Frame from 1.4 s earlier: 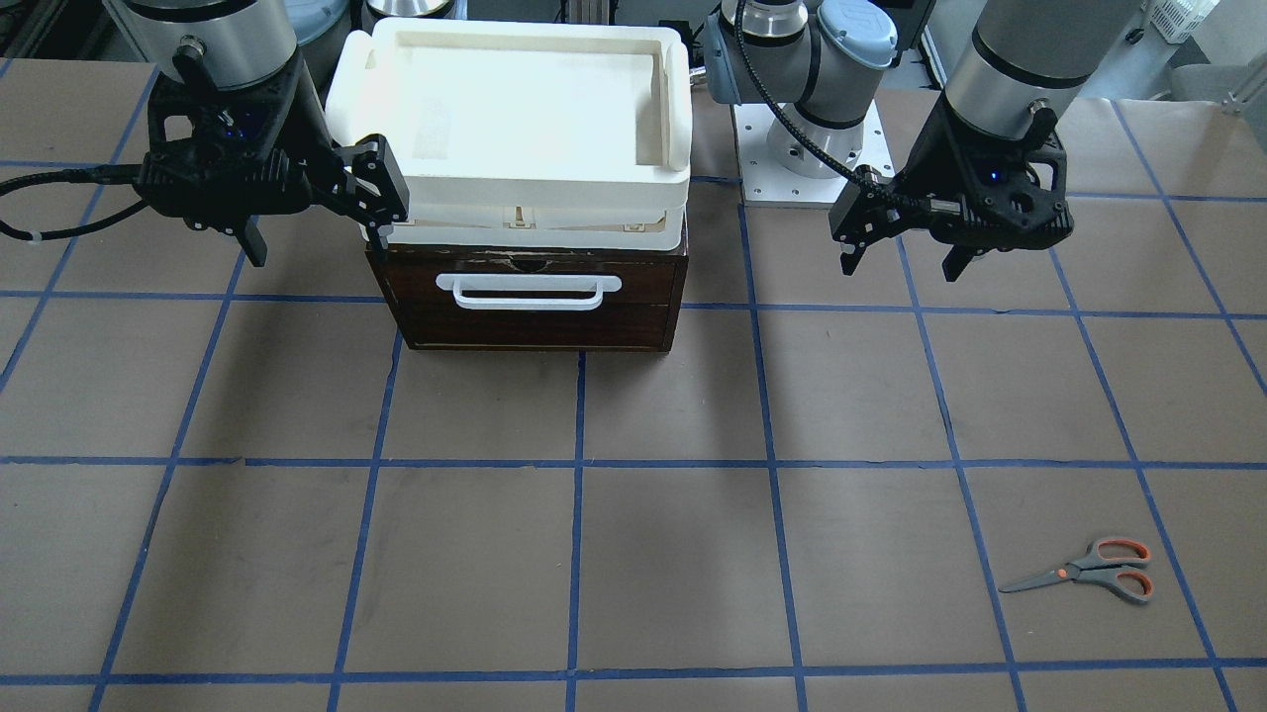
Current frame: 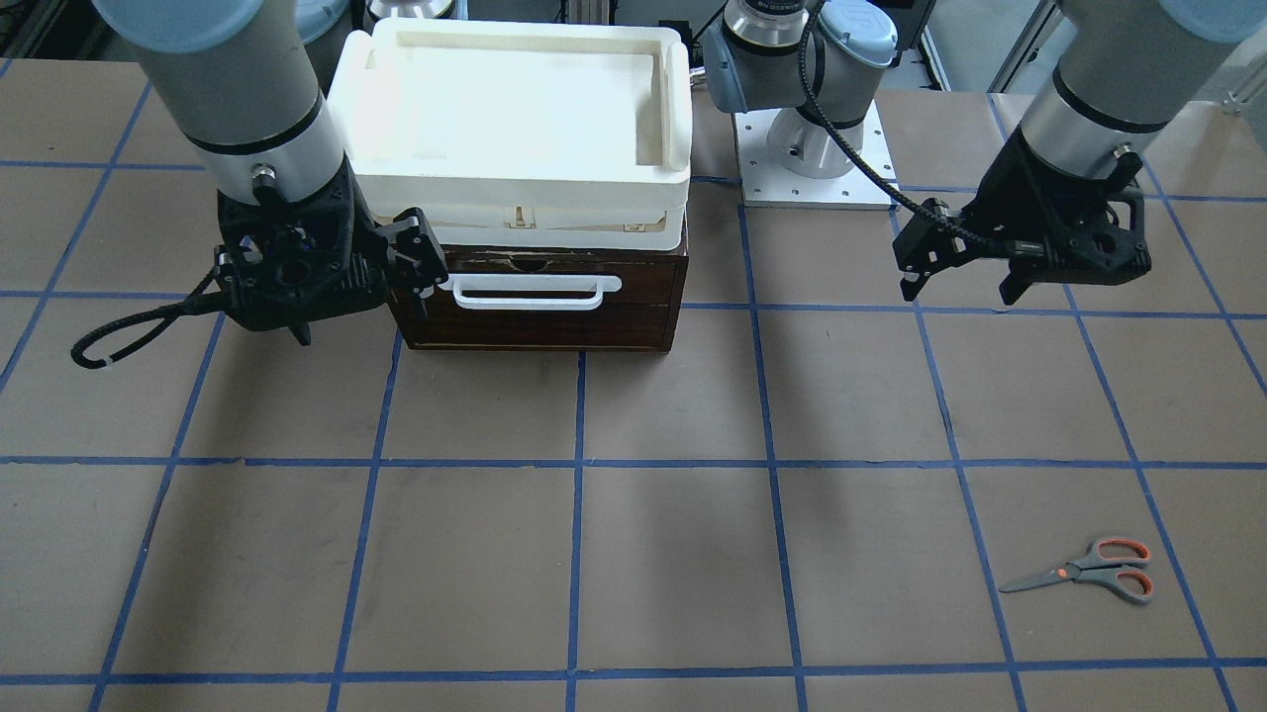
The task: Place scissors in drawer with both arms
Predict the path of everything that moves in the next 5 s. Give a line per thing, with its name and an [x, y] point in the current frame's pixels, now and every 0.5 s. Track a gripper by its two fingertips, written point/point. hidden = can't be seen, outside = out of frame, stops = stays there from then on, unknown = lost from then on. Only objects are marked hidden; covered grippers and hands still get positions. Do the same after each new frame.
robot's left gripper: [996, 301]/[905, 297] [1065, 369]/[973, 347] [1125, 439]/[1042, 390] [1129, 507]/[1063, 440] [1139, 545]/[1089, 473] [1142, 578]/[1101, 505] [1118, 601]/[1081, 528] [1097, 603]/[1065, 534] [1089, 603]/[1059, 536] [1083, 603]/[1058, 542] [1083, 595]/[1072, 567]
robot's right gripper: [418, 313]/[312, 334] [457, 318]/[364, 362] [500, 322]/[426, 379] [526, 325]/[466, 391] [530, 326]/[490, 399] [542, 310]/[519, 386] [542, 286]/[539, 362] [536, 279]/[537, 354] [535, 279]/[536, 354] [539, 285]/[540, 361] [537, 291]/[538, 365]

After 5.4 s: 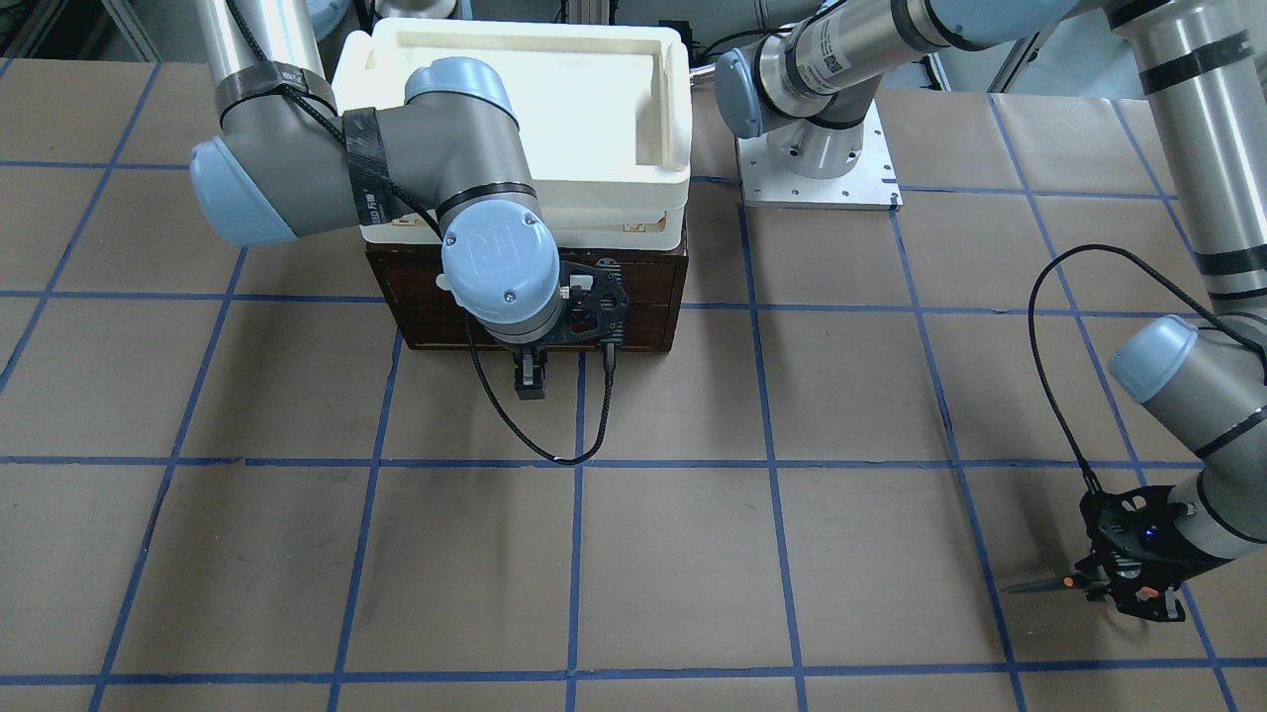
grey and orange scissors: [1097, 581] [1105, 540] [1105, 515] [1099, 500] [1094, 490] stops
wooden drawer with white handle: [531, 293] [531, 293] [530, 294] [529, 297] [528, 302] [527, 312] [526, 322] [525, 333] [523, 344] [523, 351] [523, 355]
robot's left gripper: [1087, 597]/[1077, 570] [1097, 563]/[1086, 535] [1100, 526]/[1090, 498] [1093, 509]/[1083, 481] stops
robot's right gripper: [534, 294]/[535, 369] [532, 302]/[532, 376] [530, 311]/[530, 385] [532, 325]/[531, 400] [529, 348]/[529, 424] [525, 369]/[525, 447] [522, 390]/[522, 468] [519, 415]/[519, 495] [520, 437]/[522, 518] [520, 451]/[524, 532] [521, 460]/[526, 542]

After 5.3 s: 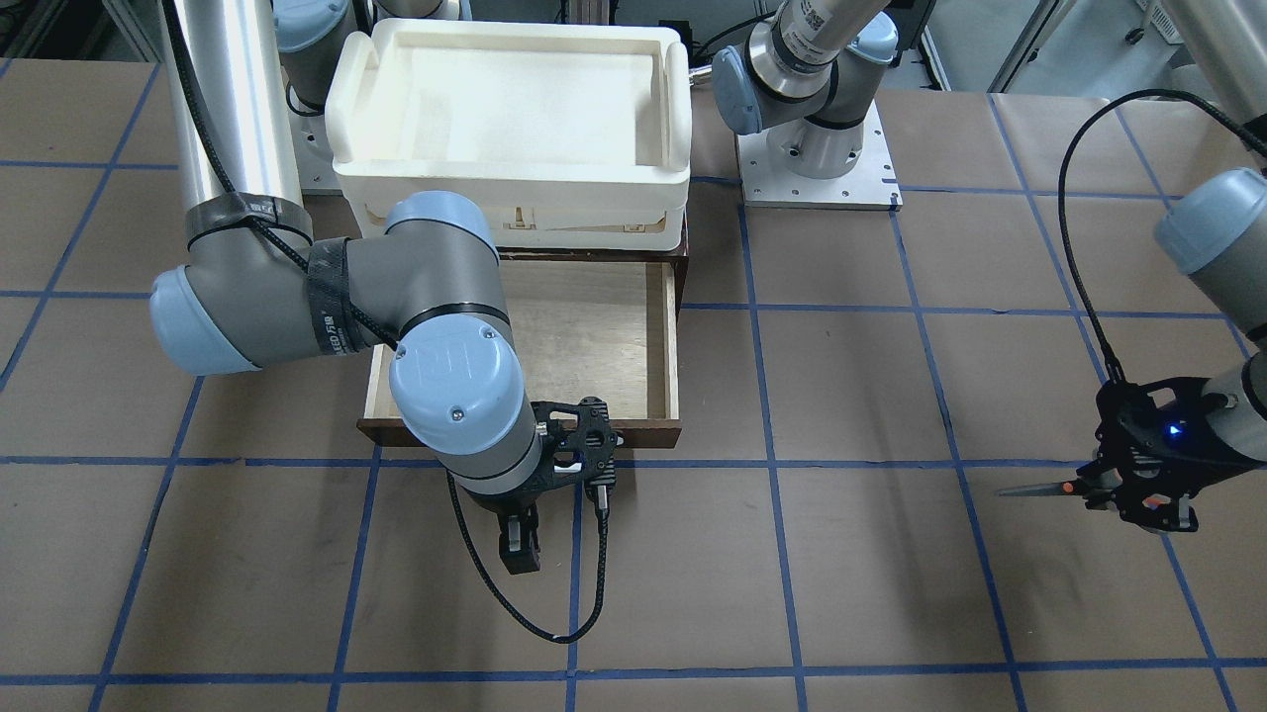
grey and orange scissors: [1089, 489] [1087, 490] [1044, 489] [995, 487] [891, 458] [781, 427] [695, 399] [644, 372] [592, 346] [575, 341] [578, 348]
robot's left gripper: [1087, 505]/[1079, 477] [1085, 506]/[1076, 478] [1073, 506]/[1065, 478] [1008, 504]/[1002, 475] [894, 495]/[890, 465] [777, 454]/[774, 425] [663, 403]/[664, 375] [590, 362]/[595, 337] [553, 342]/[558, 318] [566, 342]/[571, 317] [568, 349]/[574, 314]
robot's right gripper: [523, 462]/[527, 544] [524, 452]/[523, 536] [514, 419]/[495, 506] [476, 341]/[414, 420] [439, 282]/[337, 330] [396, 239]/[283, 268] [384, 230]/[273, 243] [376, 233]/[265, 243] stops

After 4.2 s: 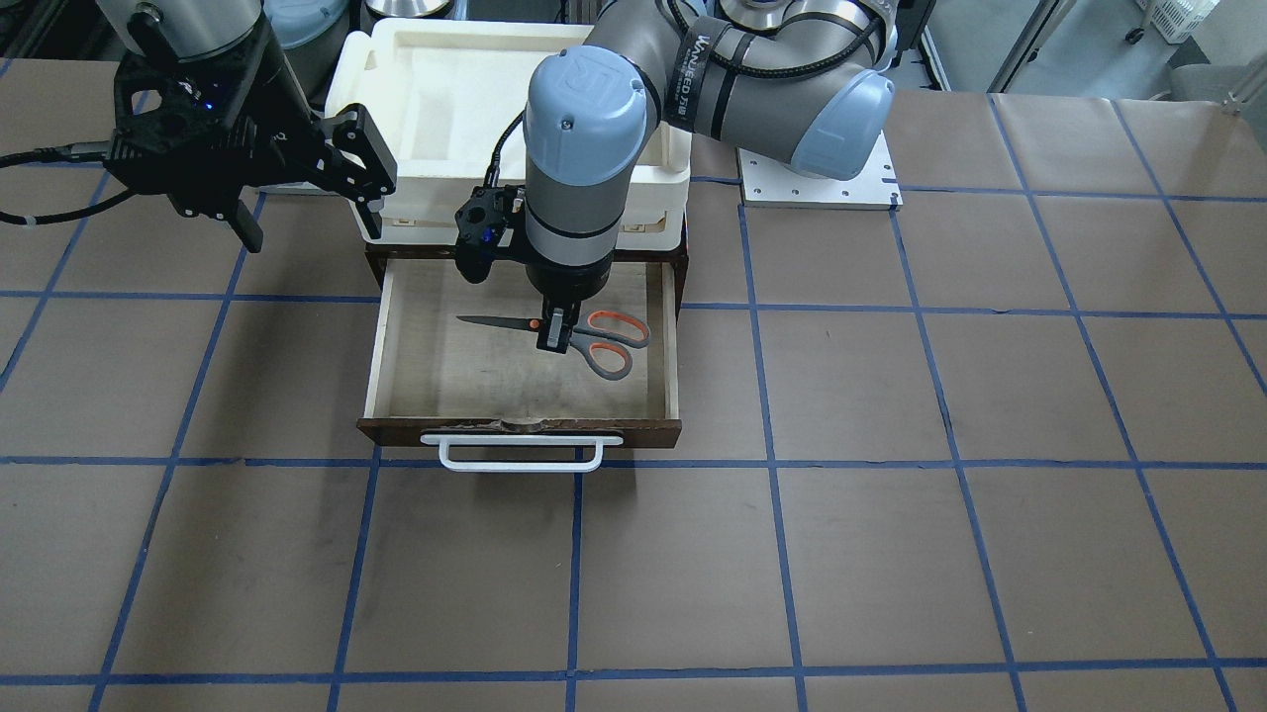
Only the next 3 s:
robot's left gripper: [556, 341]/[561, 317] [569, 342]/[574, 318] [572, 355]/[576, 306] [656, 372]/[617, 318] [806, 370]/[713, 337] [918, 346]/[821, 338] [942, 296]/[846, 298]

